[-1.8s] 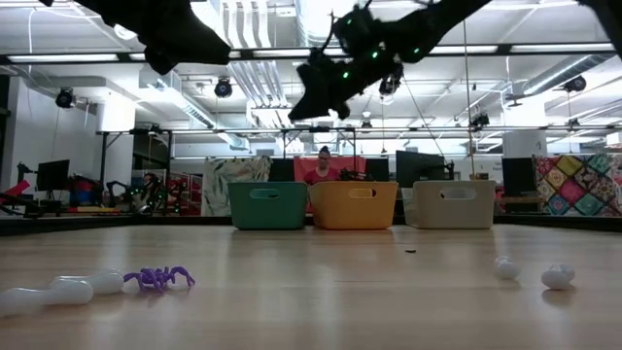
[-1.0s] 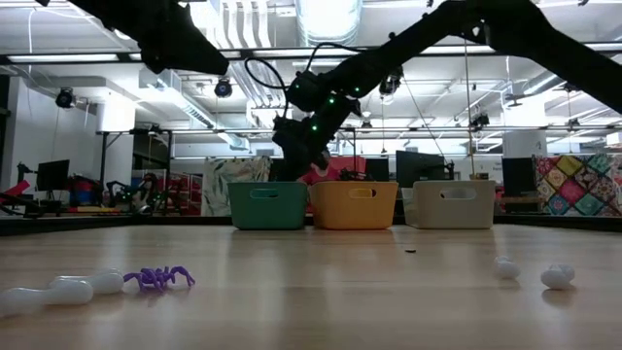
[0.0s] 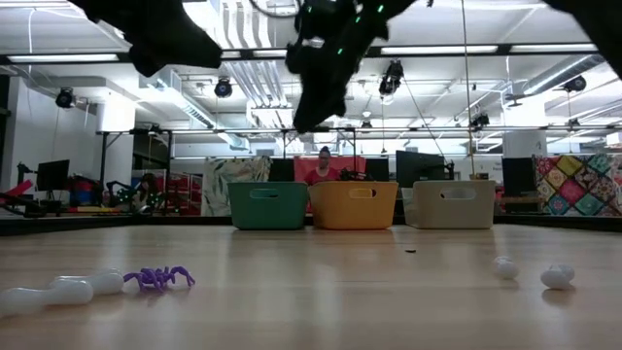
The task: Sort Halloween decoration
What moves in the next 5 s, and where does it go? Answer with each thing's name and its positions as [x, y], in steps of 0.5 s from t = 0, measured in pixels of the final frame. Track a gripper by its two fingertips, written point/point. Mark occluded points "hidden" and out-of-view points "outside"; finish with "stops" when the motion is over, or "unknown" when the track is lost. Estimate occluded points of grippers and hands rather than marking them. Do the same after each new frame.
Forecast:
robot's left gripper: [219, 64]/[221, 56] [205, 67]/[201, 56] [178, 126]/[168, 109] [144, 193]/[105, 166] [138, 228]/[107, 223] [136, 241]/[107, 239] [132, 253]/[103, 256] [133, 235]/[104, 235] [125, 265]/[93, 274] [88, 262]/[31, 284] [112, 247]/[62, 273]
robot's right gripper: [295, 128]/[299, 133] [380, 86]/[375, 98] [492, 86]/[474, 103] [535, 85]/[514, 105] [524, 87]/[505, 104] [523, 87]/[505, 104] [515, 89]/[498, 105] [514, 90]/[497, 106] [514, 90]/[497, 106] [513, 90]/[496, 106] [505, 92]/[489, 107]

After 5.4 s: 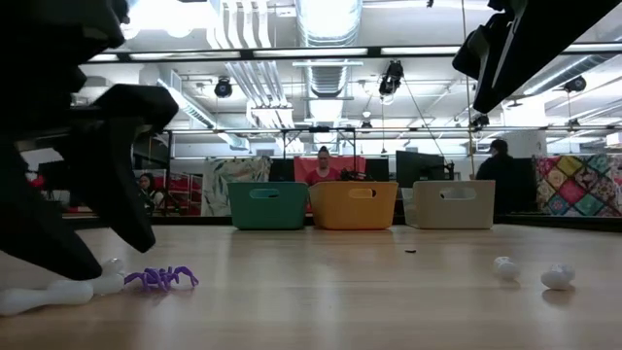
white toy bone: [102, 270] [109, 270] [146, 193] [260, 104] [277, 135] hidden hidden hidden hidden hidden hidden
robot's left gripper: [144, 249]/[99, 276] [119, 275]/[109, 281] [147, 192]/[147, 192] [259, 99]/[259, 99] [277, 133]/[277, 133] [286, 160]/[286, 160] [275, 194]/[275, 194] [276, 188]/[277, 188] [293, 134]/[294, 133] [287, 93]/[287, 90] [278, 57]/[278, 53]
robot's right gripper: [501, 93]/[485, 106] [501, 93]/[485, 106] [502, 94]/[486, 107] [503, 95]/[487, 108] [444, 100]/[438, 105] [411, 104]/[411, 106] [410, 105]/[411, 107] [409, 105]/[411, 107] [411, 105]/[414, 110] [434, 101]/[433, 110] [443, 58]/[435, 76]

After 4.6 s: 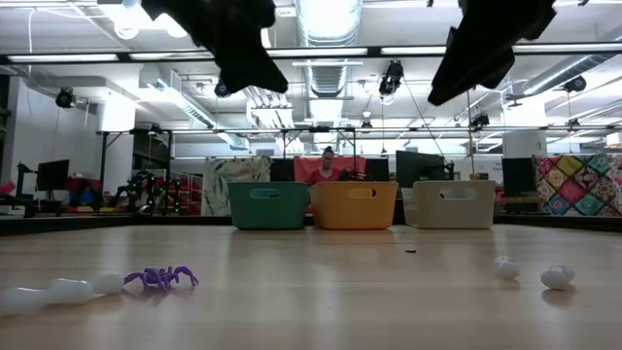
white toy bone: [506, 268] [506, 268] [506, 268] [506, 268] [506, 268] [506, 268] [504, 268] [479, 266] [449, 243] hidden hidden
robot's left gripper: [284, 89]/[284, 86] [277, 46]/[277, 41] [256, 7]/[255, 0] [255, 16]/[254, 9] [255, 18]/[255, 11] [256, 17]/[255, 11] [256, 17]/[255, 11] [256, 17]/[255, 10] [245, 4]/outside outside outside
robot's right gripper: [439, 91]/[436, 102] [437, 48]/[430, 68] [416, 6]/[407, 31] [417, 91]/[402, 104] [523, 184]/[485, 185] [517, 215]/[478, 211] [520, 259]/[481, 250] [496, 283]/[473, 276] [451, 239]/[451, 239] [282, 108]/[282, 108] [267, 150]/[267, 150]

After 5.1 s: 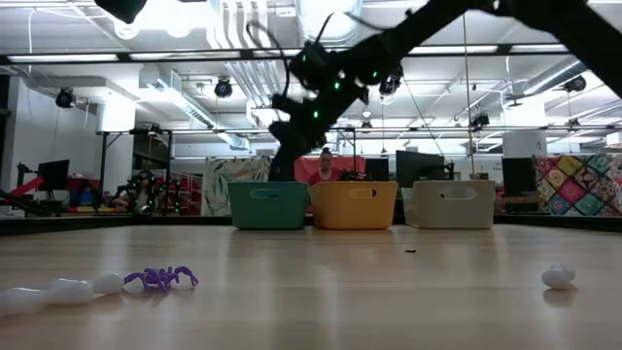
purple toy spider: [161, 279] [161, 279] [161, 279] [161, 279] [161, 279] [161, 279] [161, 279] [161, 279] [173, 277] [194, 274] [199, 273]
robot's left gripper: outside outside outside outside outside [192, 30]/[190, 23] [188, 162]/[184, 159] [170, 225]/[161, 225] [161, 258]/[151, 260] [178, 271]/[171, 274] [188, 265]/[183, 268]
robot's right gripper: [272, 161]/[272, 161] [277, 189]/[277, 189] [276, 188]/[281, 187] [289, 161]/[293, 161] [319, 87]/[318, 91] [375, 20]/[369, 35] [371, 78]/[372, 99] [327, 149]/[342, 184] [256, 201]/[281, 230] [248, 204]/[273, 230] [238, 242]/[251, 242]

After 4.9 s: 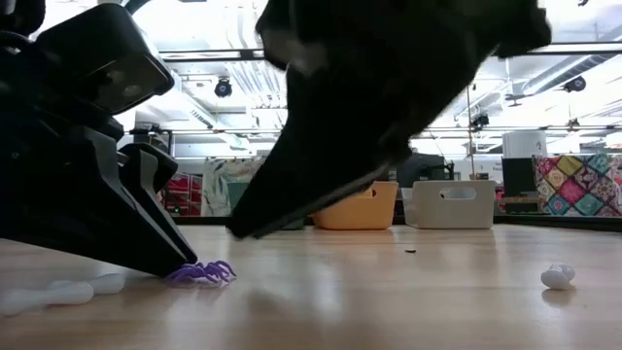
purple toy spider: [200, 273] [192, 273] [193, 273] [207, 269] [220, 264] [301, 185] [372, 132] [407, 121] hidden hidden hidden
robot's left gripper: [188, 265]/[183, 268] [189, 264]/[184, 267] [190, 264]/[185, 266] [189, 257]/[184, 259] [182, 180]/[176, 179] [189, 123]/[185, 120] [189, 120]/[186, 117] [195, 118]/[191, 115] [210, 118]/[208, 116] [223, 122]/[221, 121] [207, 128]/[204, 125]
robot's right gripper: [246, 217]/[258, 221] [214, 275]/[232, 271] [214, 277]/[227, 274] [218, 274]/[218, 274] [243, 251]/[243, 251] [318, 176]/[318, 176] [389, 117]/[389, 117] [426, 136]/[426, 136] [433, 181]/[433, 181] [431, 190]/[435, 190] [427, 160]/[435, 161]

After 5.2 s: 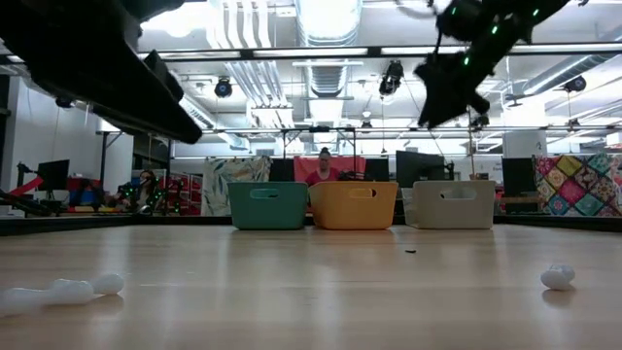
white toy bone: [87, 288] [87, 288] [87, 288] [87, 288] [87, 288] [86, 287] [81, 282] [74, 282] [64, 266] [129, 175] [182, 102]
robot's left gripper: [196, 132]/[191, 127] [173, 134]/[148, 104] [151, 177]/[131, 148] [155, 232]/[139, 223] [141, 238]/[120, 229] [140, 237]/[120, 229] [138, 274]/[120, 278] [93, 293]/[69, 302] [16, 316]/[13, 318] [64, 192]/[64, 192] [210, 93]/[210, 93]
robot's right gripper: [420, 130]/[427, 133] [407, 65]/[411, 74] [412, 52]/[414, 61] [407, 77]/[409, 83] [407, 78]/[409, 85] [407, 78]/[409, 85] [410, 72]/[412, 80] [410, 72]/[412, 79] [409, 72]/[411, 79] [410, 70]/[412, 78] [426, 55]/[426, 66]

